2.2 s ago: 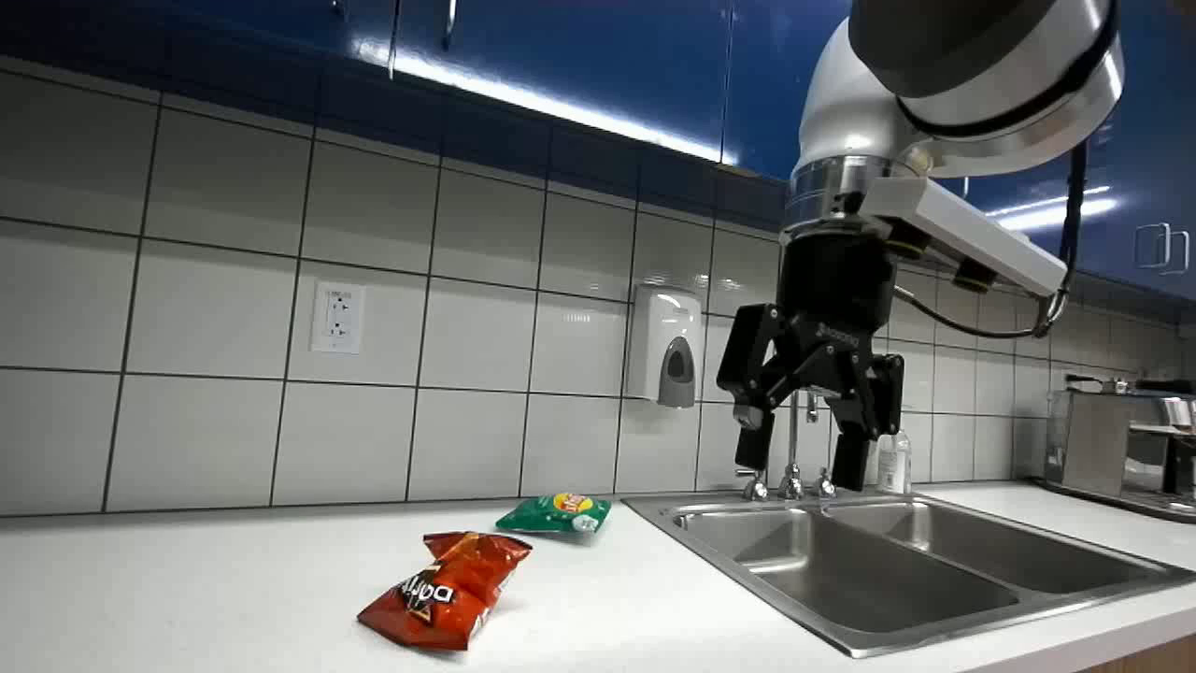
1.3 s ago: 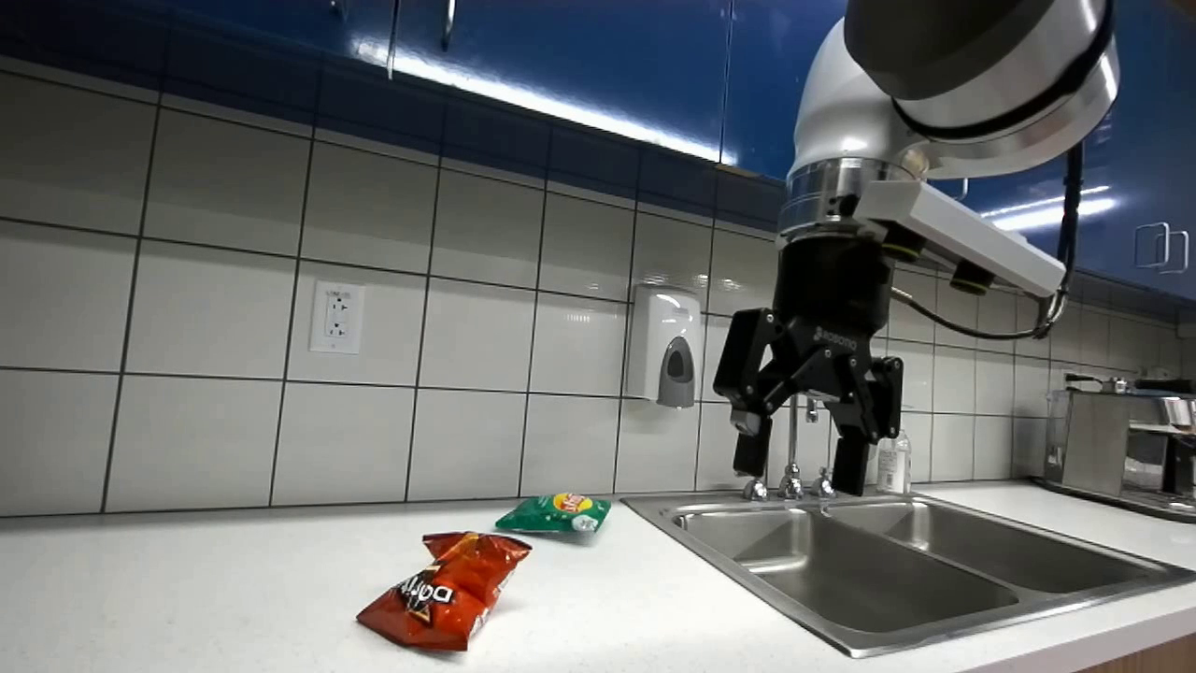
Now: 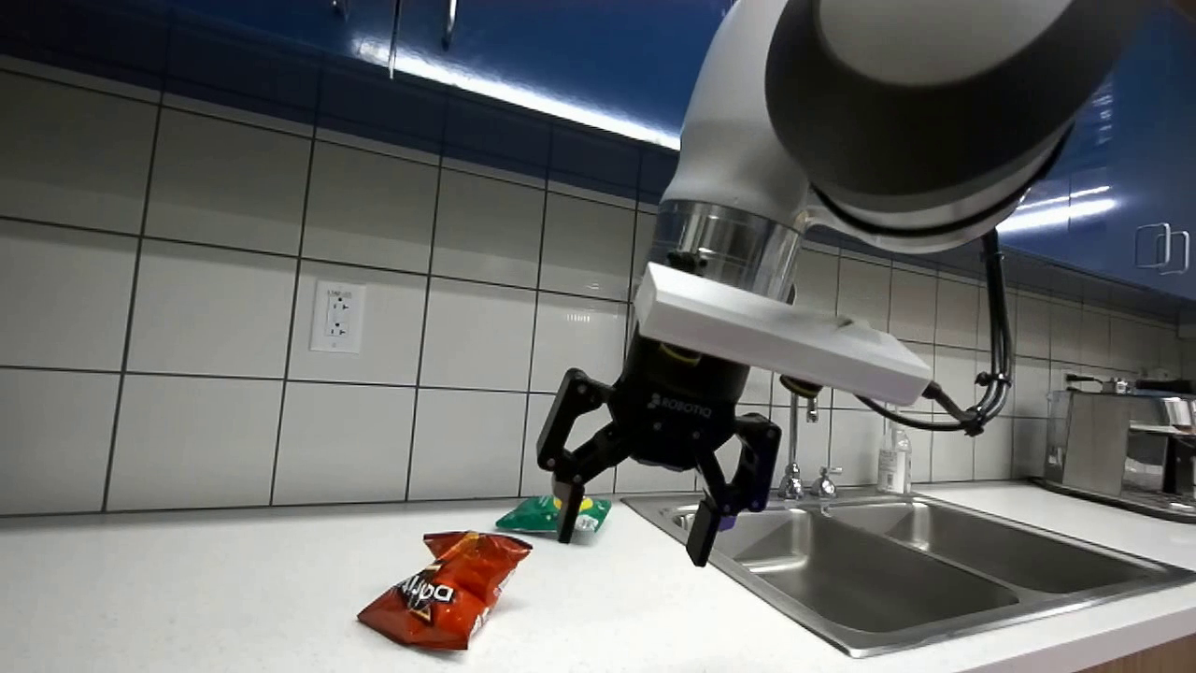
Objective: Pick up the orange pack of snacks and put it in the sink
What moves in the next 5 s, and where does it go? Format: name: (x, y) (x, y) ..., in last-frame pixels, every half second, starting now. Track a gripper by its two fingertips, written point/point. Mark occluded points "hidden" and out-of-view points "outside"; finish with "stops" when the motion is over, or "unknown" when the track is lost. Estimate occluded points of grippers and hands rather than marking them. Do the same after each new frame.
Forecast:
gripper: (687, 551)/(568, 534) (637, 545)/(527, 531) (586, 530)/(480, 515) (562, 542)/(462, 531) (518, 560)/(420, 553) (523, 565)/(436, 559) (510, 561)/(428, 554) (491, 553)/(410, 545) (505, 557)/(427, 549) (491, 564)/(443, 559) (470, 566)/(468, 566)

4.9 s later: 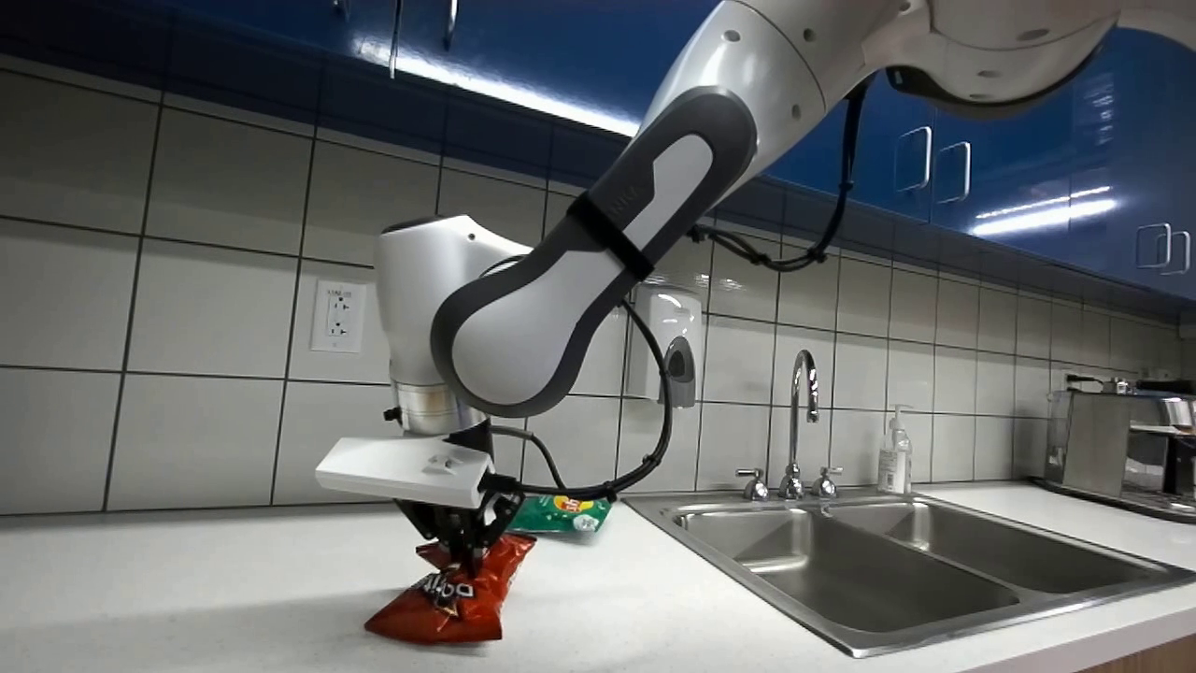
orange Doritos snack bag: (454, 591) (456, 585) (465, 545) (478, 489) (520, 463) (591, 472) (660, 479) (718, 482) (757, 507) (796, 532) (830, 561)
gripper: (475, 567)/(462, 566) (469, 563)/(469, 563) (461, 515)/(461, 514) (474, 450)/(473, 450) (530, 445)/(530, 445) (600, 457)/(600, 456) (665, 463)/(664, 463) (724, 465)/(723, 465) (763, 485)/(763, 485) (798, 510)/(797, 510) (834, 546)/(833, 546)

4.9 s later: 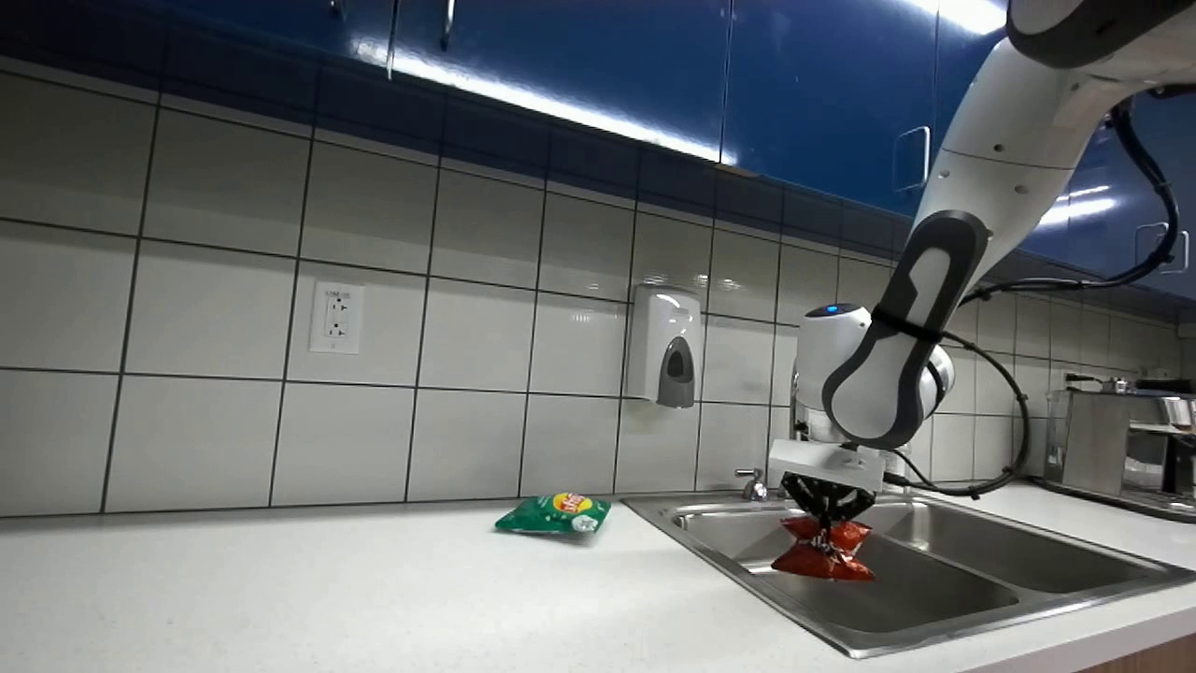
orange Doritos snack bag: (824, 550) (844, 592) (833, 619) stops
gripper: (825, 535)/(825, 535) (843, 578)/(843, 578) (832, 606)/(832, 606) (821, 613)/(820, 613) (823, 616)/(803, 610) (842, 606)/(790, 592) (844, 577)/(788, 563) (835, 543)/(779, 528) (826, 514)/(768, 498) (809, 487)/(749, 469) (787, 463)/(725, 443)

